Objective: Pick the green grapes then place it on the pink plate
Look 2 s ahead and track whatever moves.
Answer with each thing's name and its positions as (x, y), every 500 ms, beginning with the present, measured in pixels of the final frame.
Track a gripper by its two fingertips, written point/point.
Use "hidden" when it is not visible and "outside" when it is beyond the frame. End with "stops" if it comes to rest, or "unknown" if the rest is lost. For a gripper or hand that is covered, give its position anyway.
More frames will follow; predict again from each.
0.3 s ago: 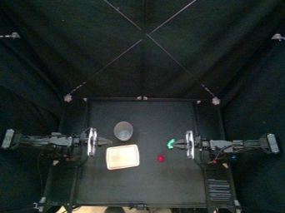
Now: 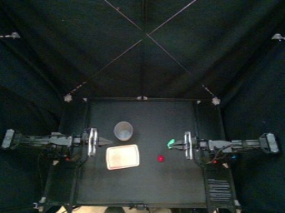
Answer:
right gripper: (169, 144)/(169, 147) (170, 141)/(169, 147) (172, 142)/(170, 146) (173, 145)/(170, 144) (173, 145)/(170, 141)

